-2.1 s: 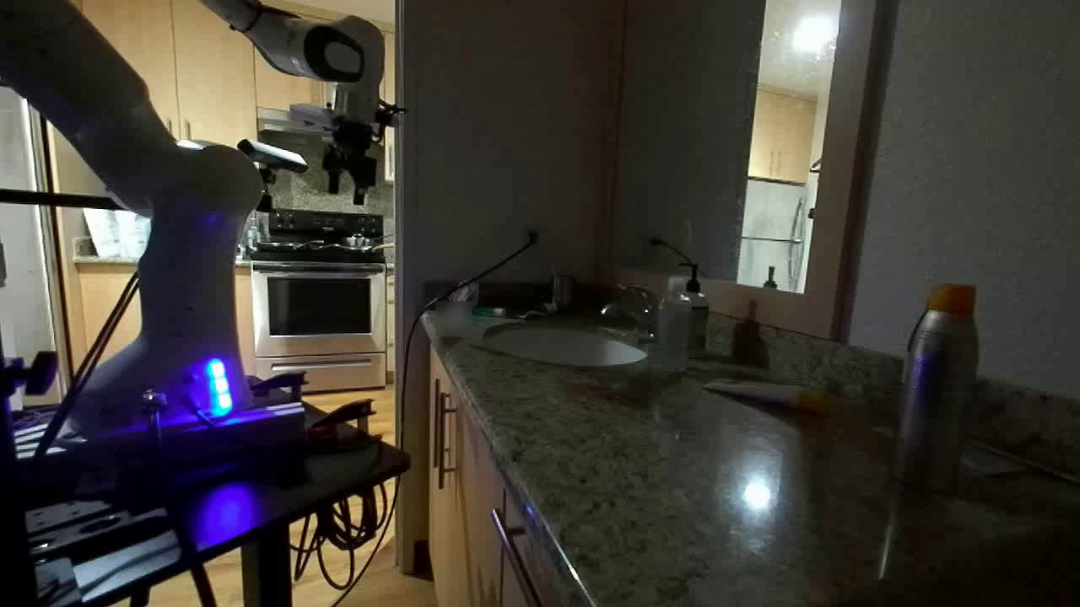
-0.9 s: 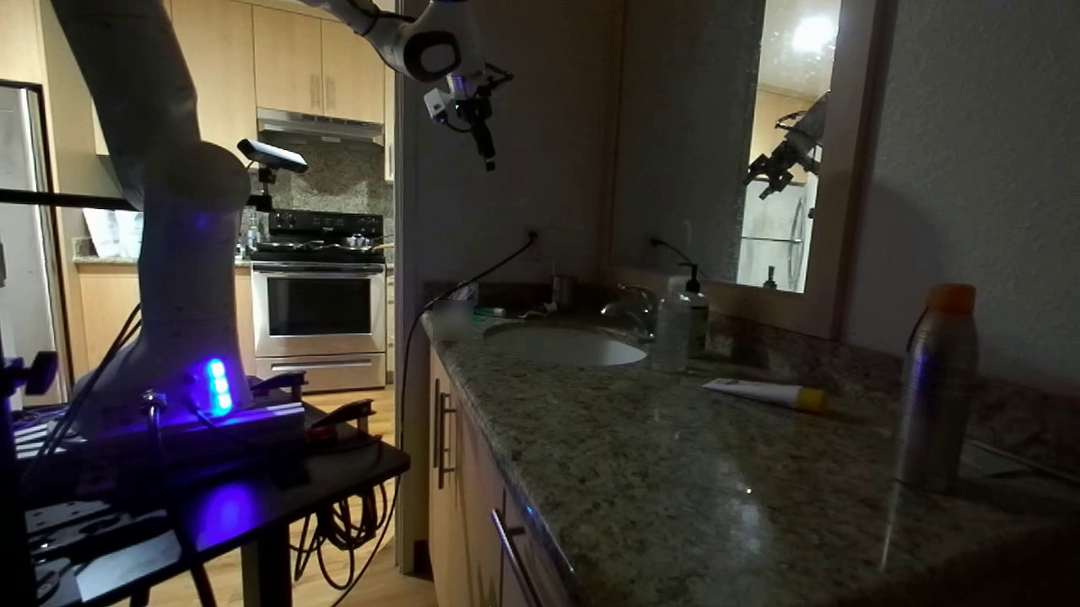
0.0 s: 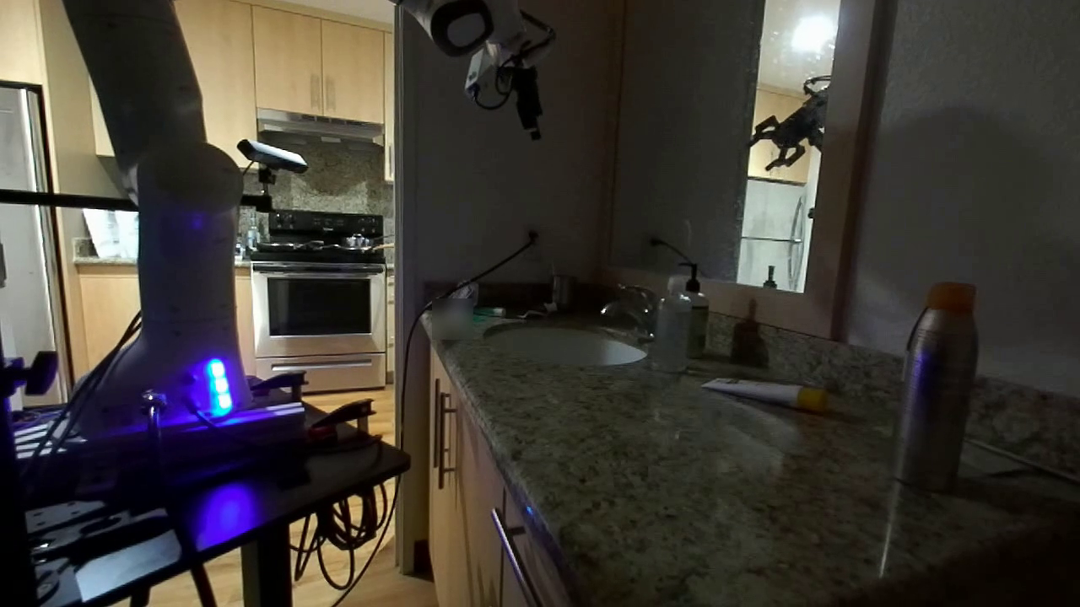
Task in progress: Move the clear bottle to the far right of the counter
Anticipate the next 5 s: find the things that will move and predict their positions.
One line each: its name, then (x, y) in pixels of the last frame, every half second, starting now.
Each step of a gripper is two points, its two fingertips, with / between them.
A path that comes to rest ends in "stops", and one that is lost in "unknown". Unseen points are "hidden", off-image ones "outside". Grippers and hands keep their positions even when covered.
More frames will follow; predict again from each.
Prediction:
black robot gripper: (528, 128)/(537, 138) (603, 128)/(611, 101) (654, 159)/(668, 137) (661, 172)/(679, 155) (677, 207)/(707, 198) (659, 235)/(693, 236) (659, 254)/(691, 255) (662, 284)/(693, 294) (654, 295)/(691, 305) stops

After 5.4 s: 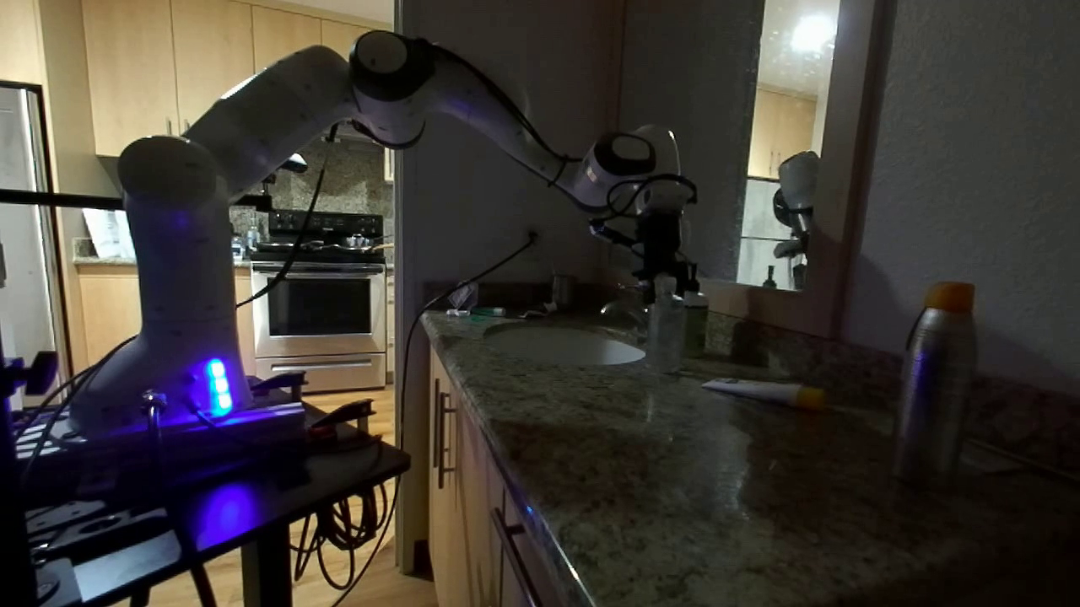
clear plastic bottle: (665, 329) (665, 329) (680, 319) (710, 279) (729, 210) (747, 142) (732, 150) (679, 245) (670, 268) (670, 356) (675, 428)
black robot gripper: (646, 303)/(680, 302) (649, 306)/(680, 301) (667, 301)/(691, 291) (696, 258)/(716, 247) (717, 175)/(731, 165) (739, 93)/(747, 82) (727, 96)/(731, 84) (671, 209)/(680, 195) (660, 228)/(673, 214) (662, 315)/(682, 305) (673, 390)/(690, 374)

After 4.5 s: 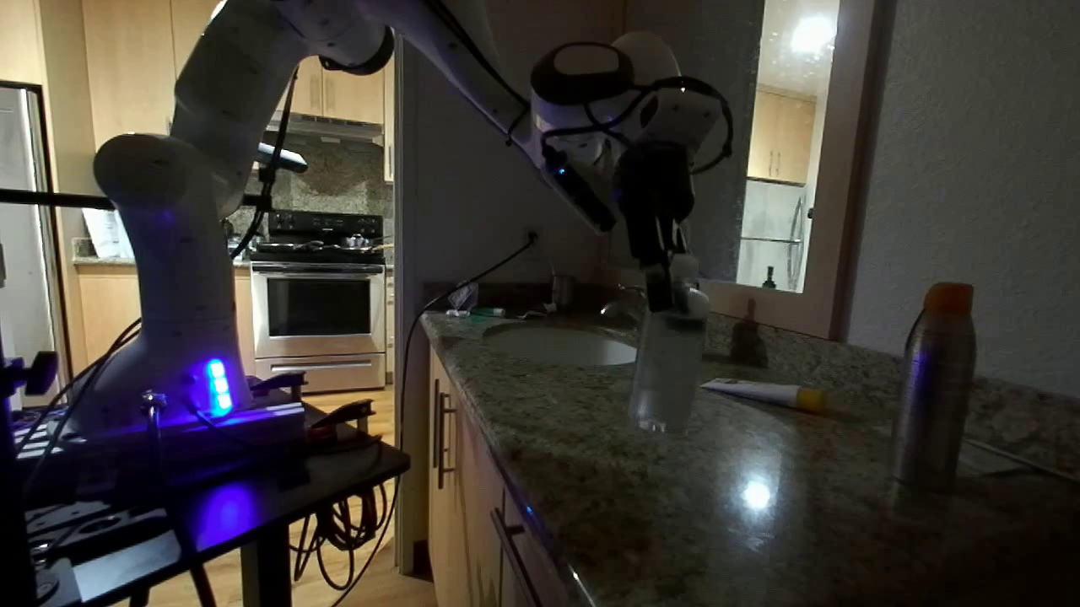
clear plastic bottle: (670, 351) (675, 423) (703, 440) (727, 448) (747, 453) (766, 458) (771, 456) (778, 451) (789, 451) (804, 460) (819, 468)
black robot gripper: (661, 310)/(682, 300) (673, 385)/(690, 370) (706, 402)/(714, 383) (737, 408)/(733, 388) (764, 409)/(748, 390) (791, 410)/(763, 393) (795, 419)/(764, 394) (785, 443)/(749, 411) (806, 404)/(757, 381) (862, 303)/(793, 301) (918, 201)/(829, 222)

